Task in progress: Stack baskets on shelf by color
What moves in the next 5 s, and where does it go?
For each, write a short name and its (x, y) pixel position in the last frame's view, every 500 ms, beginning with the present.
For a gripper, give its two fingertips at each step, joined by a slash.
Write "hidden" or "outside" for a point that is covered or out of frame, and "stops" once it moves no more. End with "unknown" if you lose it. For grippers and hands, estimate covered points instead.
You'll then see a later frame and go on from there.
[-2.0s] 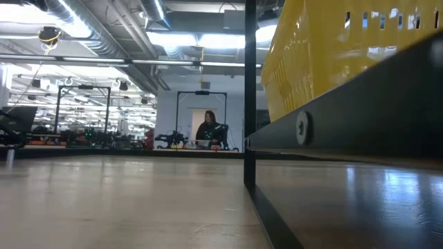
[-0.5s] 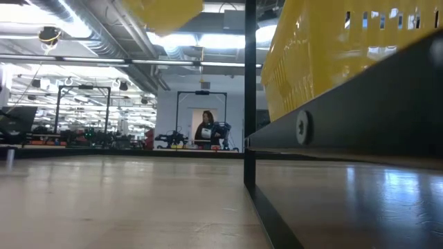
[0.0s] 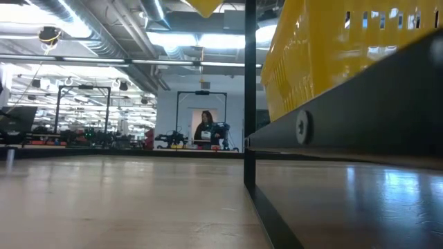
yellow plastic basket: (204, 5) (206, 4) (207, 4) (209, 3) hidden hidden hidden hidden (242, 3) (266, 1) hidden

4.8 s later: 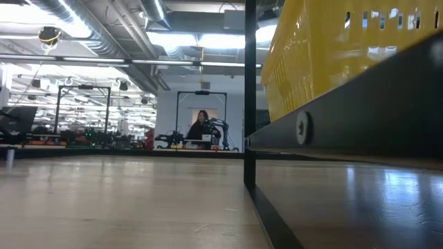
yellow plastic basket: hidden hidden hidden hidden (325, 7) (323, 13) (324, 20) (333, 32) (339, 38) (343, 41) (345, 44)
robot's right gripper: outside outside outside outside (391, 11)/(391, 11) (382, 21)/(386, 22) (361, 12)/(376, 15) (384, 9)/(402, 11) (303, 9)/(314, 15) (255, 14)/(264, 21) (253, 13)/(261, 21)

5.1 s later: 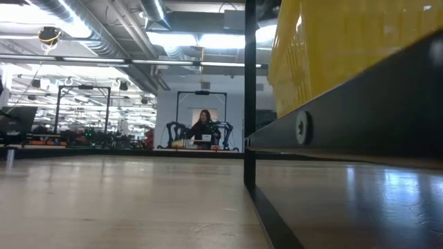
robot's left gripper: outside outside outside outside outside outside outside (107, 16)/(107, 16) (114, 45)/(114, 45) stops
robot's right gripper: (256, 3)/(263, 10) outside outside outside outside outside outside outside outside (384, 16)/(384, 16) (380, 19)/(379, 20)

